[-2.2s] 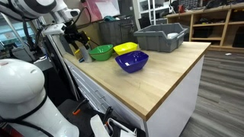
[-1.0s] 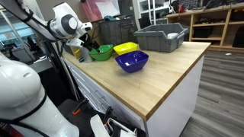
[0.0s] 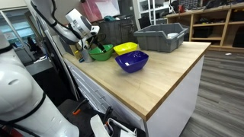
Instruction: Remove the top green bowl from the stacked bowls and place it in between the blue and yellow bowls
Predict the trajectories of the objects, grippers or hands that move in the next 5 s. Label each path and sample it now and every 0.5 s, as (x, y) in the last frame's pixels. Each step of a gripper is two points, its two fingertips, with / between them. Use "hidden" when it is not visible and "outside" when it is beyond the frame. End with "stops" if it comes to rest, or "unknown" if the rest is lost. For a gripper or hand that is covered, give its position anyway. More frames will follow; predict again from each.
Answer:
gripper: (105, 52)/(101, 48) (108, 52)/(105, 49) (107, 52)/(107, 51) (102, 52)/(102, 52) (104, 51)/(103, 50) (104, 49)/(104, 49) (103, 52)/(102, 52) (101, 54)/(98, 53) (99, 54)/(95, 51) (99, 56)/(96, 54) (98, 56)/(97, 55)

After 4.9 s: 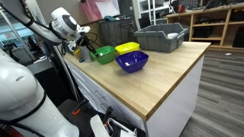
green bowl: (103, 54) (103, 54) (103, 54) (103, 54) (103, 54) (100, 54) (98, 54) (98, 51) (97, 48) (96, 48) (98, 49)
red bowl: (103, 55) (103, 55) (103, 55) (103, 55) (103, 54) (100, 55) stops
green bowl: (103, 56) (103, 56) (103, 56) (103, 56) (103, 56) (100, 56) stops
gripper: (98, 56)/(97, 55) (98, 56)/(98, 56) (98, 56)/(97, 54) (100, 56)/(97, 53) (98, 56)/(98, 56) (98, 55)/(98, 55) (98, 52)/(98, 52) (97, 46)/(97, 46) (93, 42)/(93, 41) (91, 34)/(91, 34) (90, 28)/(90, 28)

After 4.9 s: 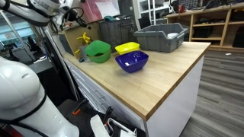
green bowl: (98, 49) (98, 49) (98, 49) (98, 49) (98, 49) (99, 49) (102, 50) (103, 51) stops
red bowl: (99, 55) (99, 55) (99, 55) (99, 55) (99, 55) (100, 54) (103, 52) stops
green bowl: (99, 56) (99, 56) (99, 56) (99, 56) (99, 56) (100, 55) (103, 54) stops
gripper: (90, 28)/(90, 28) (92, 32)/(91, 30) (91, 37)/(89, 33) (95, 38)/(94, 33) (100, 42)/(101, 38) (101, 44)/(102, 42) (101, 43)/(102, 42) (97, 43)/(97, 43) (97, 41)/(97, 41) (95, 45)/(96, 41) (92, 50)/(94, 45)

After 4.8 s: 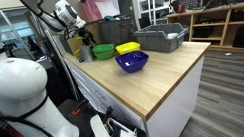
green bowl: (103, 51) (103, 51) (103, 51) (104, 51) (103, 50) (100, 47) (97, 43) (95, 40) (98, 45) (100, 51) (102, 55)
gripper: (93, 48)/(95, 43) (92, 51)/(94, 46) (94, 54)/(96, 49) (96, 53)/(96, 51) (96, 52)/(96, 52) (97, 49)/(97, 48) (92, 43)/(92, 42) (88, 39)/(88, 39) (88, 41)/(88, 41) (93, 51)/(93, 51) (94, 56)/(94, 55)

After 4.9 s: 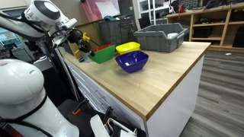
green bowl: (102, 54) (103, 57) (103, 60) (109, 60) (116, 58) (123, 57) (128, 56) (129, 54) (132, 52) (141, 50) (146, 48)
blue bowl: (132, 61) (132, 61) (132, 61) (139, 62) (147, 63) (156, 63) (162, 64) (163, 64) stops
gripper: (94, 55)/(94, 55) (95, 57)/(95, 57) (95, 61)/(95, 61) (101, 60)/(101, 60) (108, 58)/(108, 58) (114, 57)/(114, 57) (120, 56)/(120, 56) (121, 55)/(121, 54) (126, 54)/(126, 54) (136, 52)/(136, 51) (142, 50)/(141, 50)

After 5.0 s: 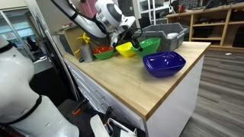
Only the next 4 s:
gripper: (142, 50)/(141, 50) (141, 53)/(141, 53) (131, 49)/(131, 44) (112, 38)/(111, 32) (97, 35)/(94, 31) (89, 37)/(83, 36) (86, 33)/(77, 34) (93, 22)/(81, 25) unknown

